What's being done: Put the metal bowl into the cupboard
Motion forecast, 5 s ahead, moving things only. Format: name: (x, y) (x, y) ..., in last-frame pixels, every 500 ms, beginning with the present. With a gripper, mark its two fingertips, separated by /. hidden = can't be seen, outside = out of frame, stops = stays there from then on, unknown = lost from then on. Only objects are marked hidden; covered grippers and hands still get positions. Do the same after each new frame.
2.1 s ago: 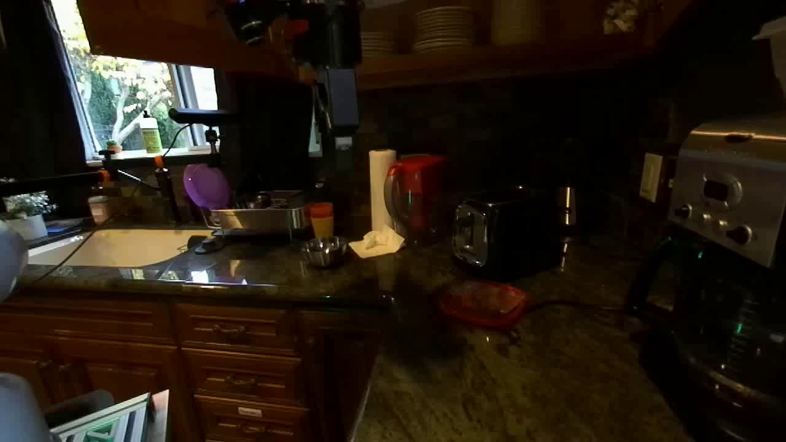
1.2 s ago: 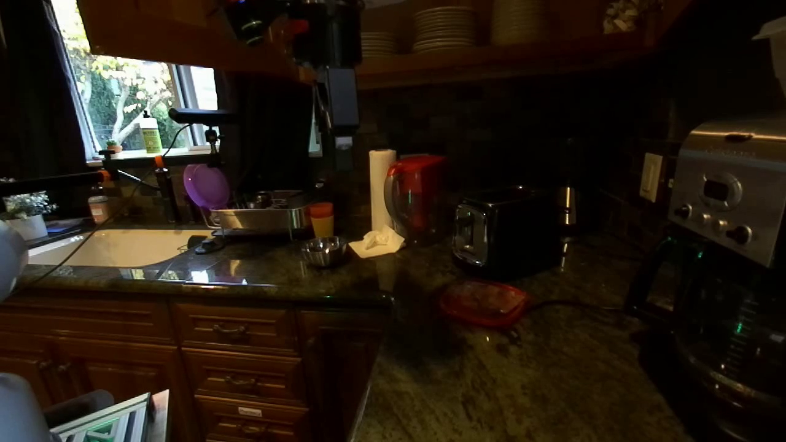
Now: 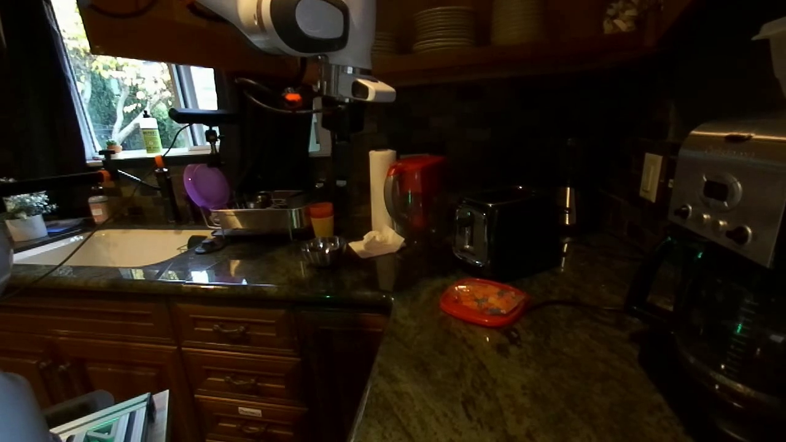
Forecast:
metal bowl: (323, 252) (323, 252) (323, 252) (323, 252) (323, 252) (323, 252) (324, 252) (329, 247) (338, 231) (335, 226) (337, 223)
gripper: (342, 197)/(339, 183) (322, 223)/(322, 209) (329, 227)/(333, 212) (330, 252)/(337, 236) (323, 251)/(328, 236) (324, 258)/(326, 247) (325, 256)/(325, 254) (329, 250)/(329, 249) (334, 228)/(334, 228) stops

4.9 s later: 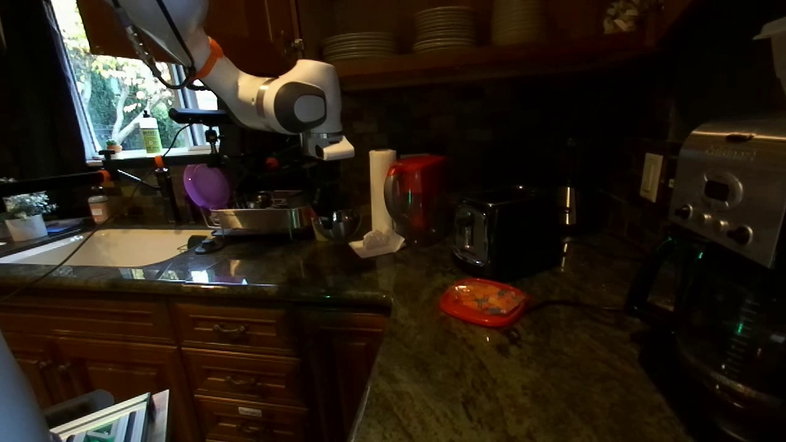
metal bowl: (335, 226) (348, 203) (363, 195) (380, 187) (403, 173) (415, 159) (440, 127) (452, 94) (456, 70) (454, 44) (454, 30)
gripper: (329, 227)/(330, 227) (339, 207)/(340, 207) (335, 200)/(335, 199) (368, 190)/(368, 189) (392, 170)/(393, 169) (403, 162)/(403, 161) (435, 120)/(436, 120) (440, 108)/(440, 108) (444, 61)/(445, 60) (446, 37)/(447, 36) (448, 37)/(448, 37)

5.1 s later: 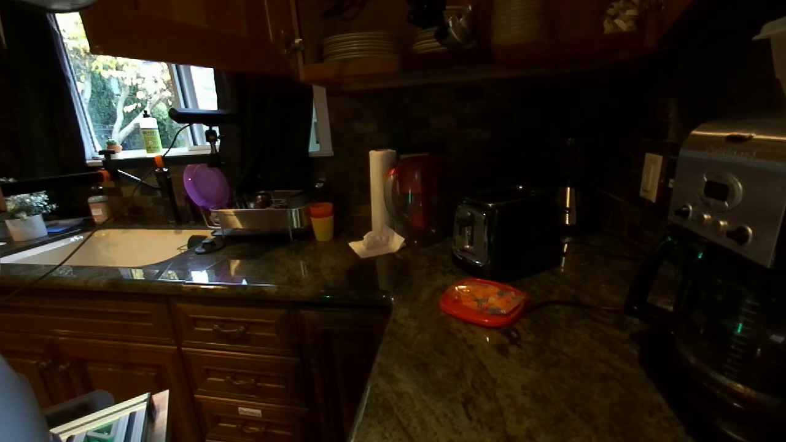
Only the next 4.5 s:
metal bowl: (454, 29) (455, 13) (462, 25) (462, 29) (460, 31) (457, 35) stops
gripper: (448, 35)/(448, 35) (456, 19)/(456, 19) (461, 35)/(461, 35) (463, 41)/(463, 40) (460, 45)/(460, 44) (454, 47)/(455, 47) (454, 52)/(455, 39) (457, 40)/(454, 12) (465, 9)/outside outside

